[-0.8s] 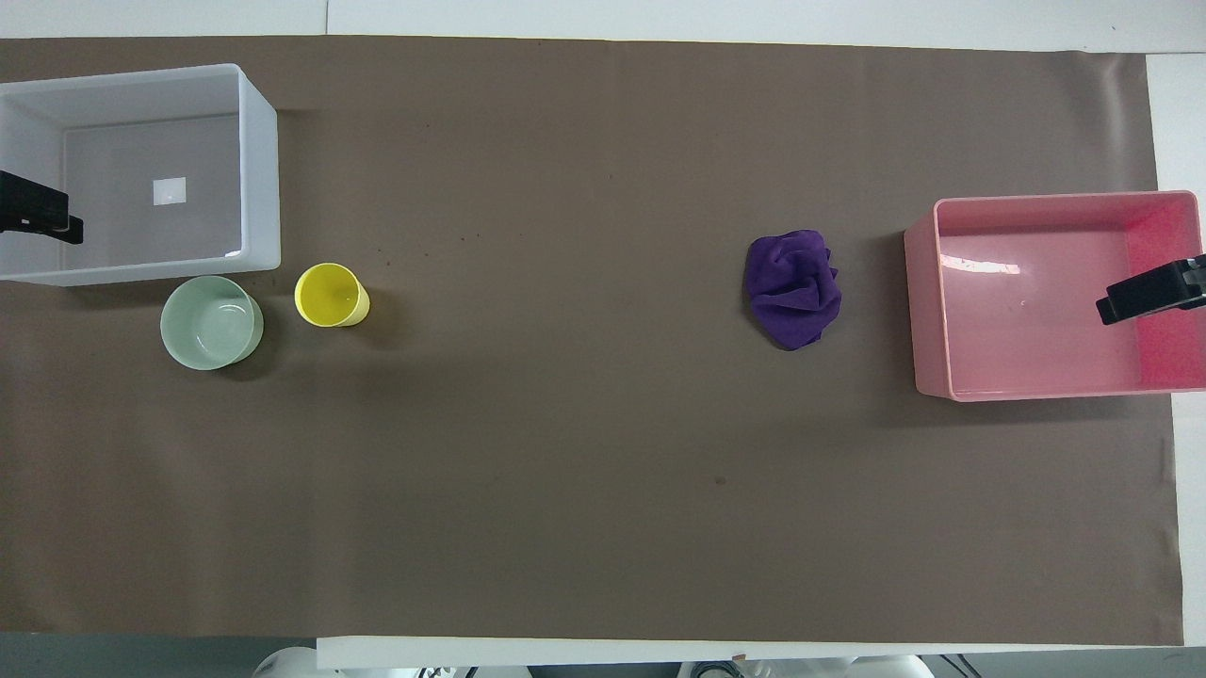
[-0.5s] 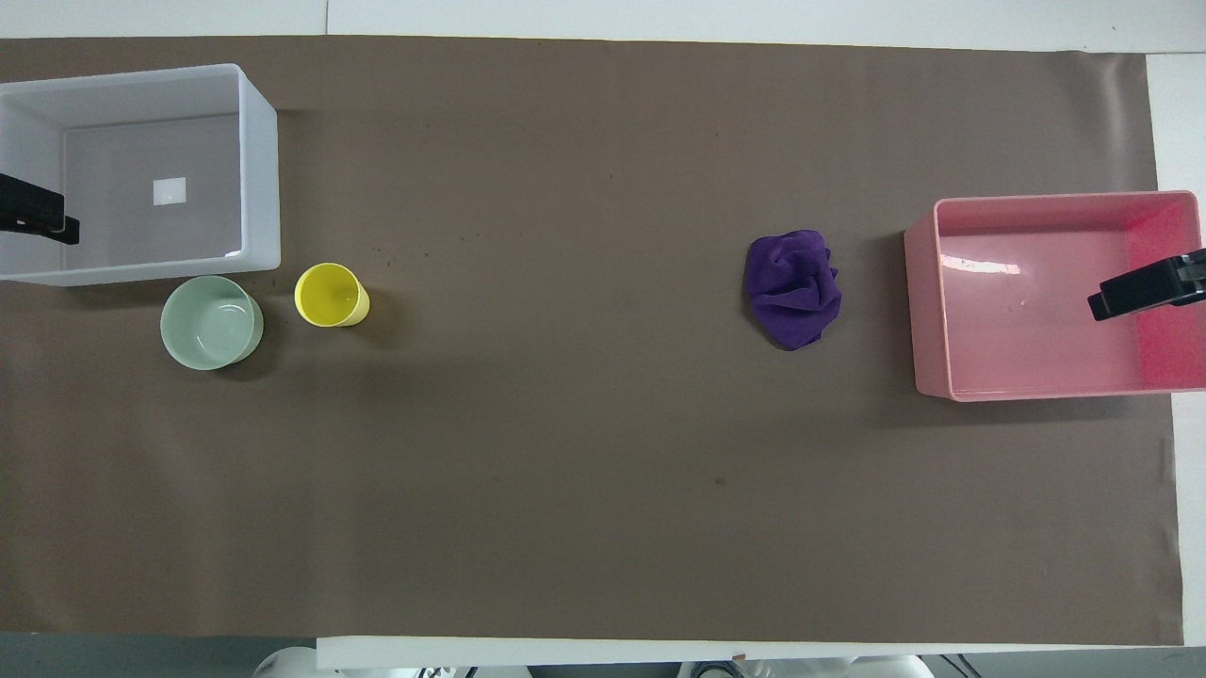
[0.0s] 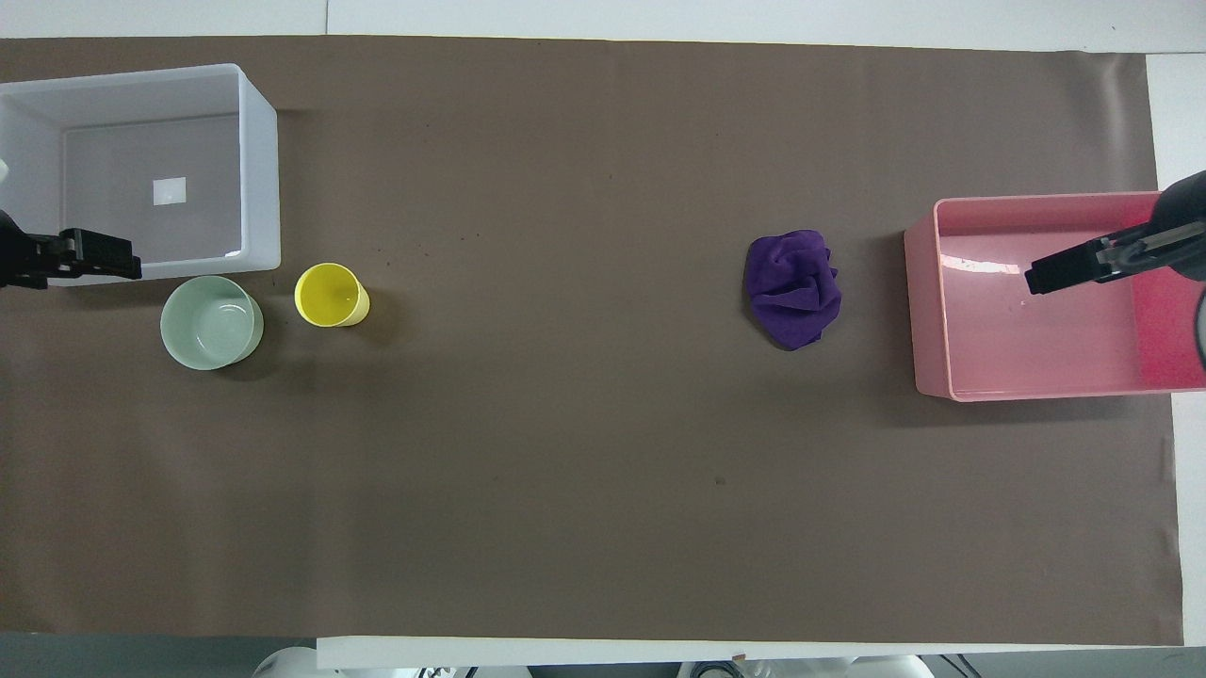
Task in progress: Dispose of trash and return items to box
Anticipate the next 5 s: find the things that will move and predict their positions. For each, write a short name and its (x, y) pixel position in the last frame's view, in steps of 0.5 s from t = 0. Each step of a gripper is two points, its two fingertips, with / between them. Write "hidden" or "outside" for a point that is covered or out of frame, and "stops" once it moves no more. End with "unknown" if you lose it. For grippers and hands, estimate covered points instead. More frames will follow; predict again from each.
pale green bowl: (211, 322) (212, 322) (222, 320) (207, 307) (148, 256) (161, 170) (173, 158) stops
yellow cup: (332, 296) (332, 296) (332, 296) (332, 296) (332, 296) (332, 296) (332, 296) (332, 296) (332, 296) (325, 296) (218, 215)
purple cloth: (793, 288) (793, 288) (793, 288) (797, 288) (834, 276) (995, 265) (1063, 288) (1031, 303) (1011, 307) stops
robot's left gripper: (128, 268)/(40, 279) (191, 315)/(119, 328) (203, 312)/(174, 318) (164, 314)/(161, 314) (88, 263)/(85, 263) (95, 158)/(93, 159) (138, 158)/(110, 168) (191, 216)/(113, 238) (337, 302)/(274, 322) (303, 304)/(294, 308) (222, 237)/(220, 238)
robot's right gripper: (1128, 258)/(1035, 282) (925, 239)/(853, 259) (843, 260)/(783, 279) (819, 279)/(801, 285) (844, 265)/(836, 267) (1000, 248)/(990, 250) (1099, 286)/(1090, 287) (1046, 304)/(1033, 306) (1072, 286)/(1006, 297) (1003, 255)/(928, 272) (1088, 256)/(1001, 274)

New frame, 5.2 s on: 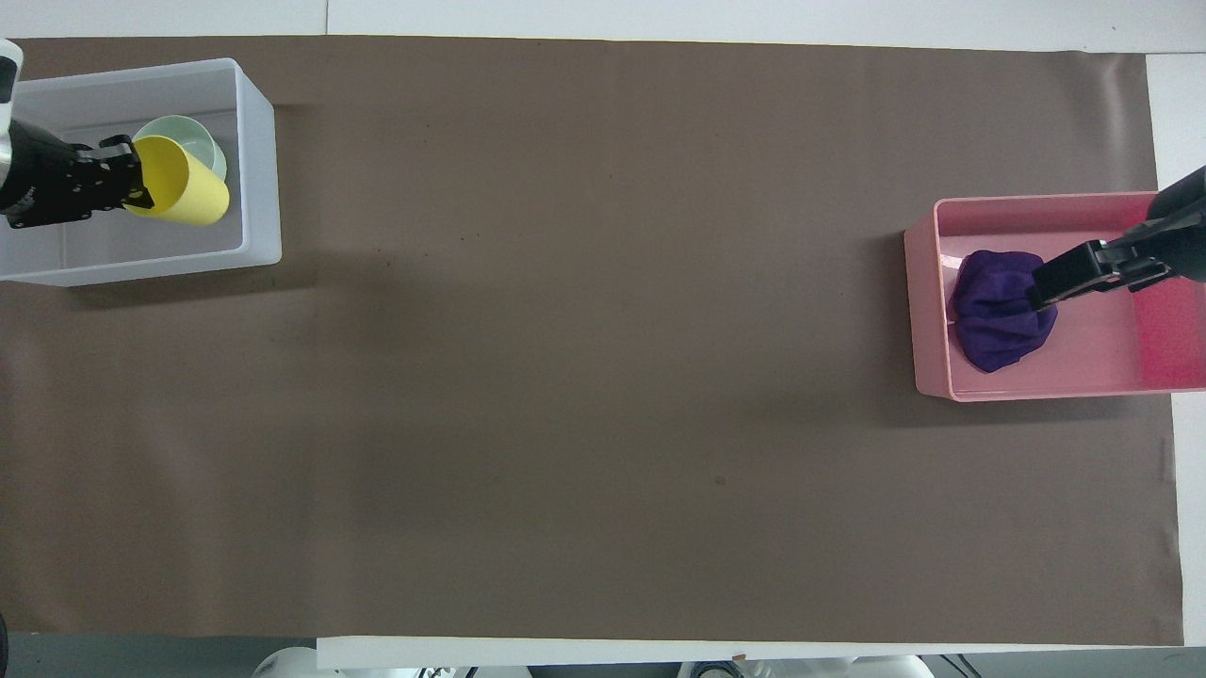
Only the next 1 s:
yellow cup: (175, 183) (157, 153) (166, 160)
robot's left gripper: (141, 200)/(139, 201) (132, 169)/(130, 170) (139, 154)/(84, 175)
robot's right gripper: (1127, 282)/(1035, 299) (1170, 331)/(1073, 350) (1146, 322)/(1051, 342)

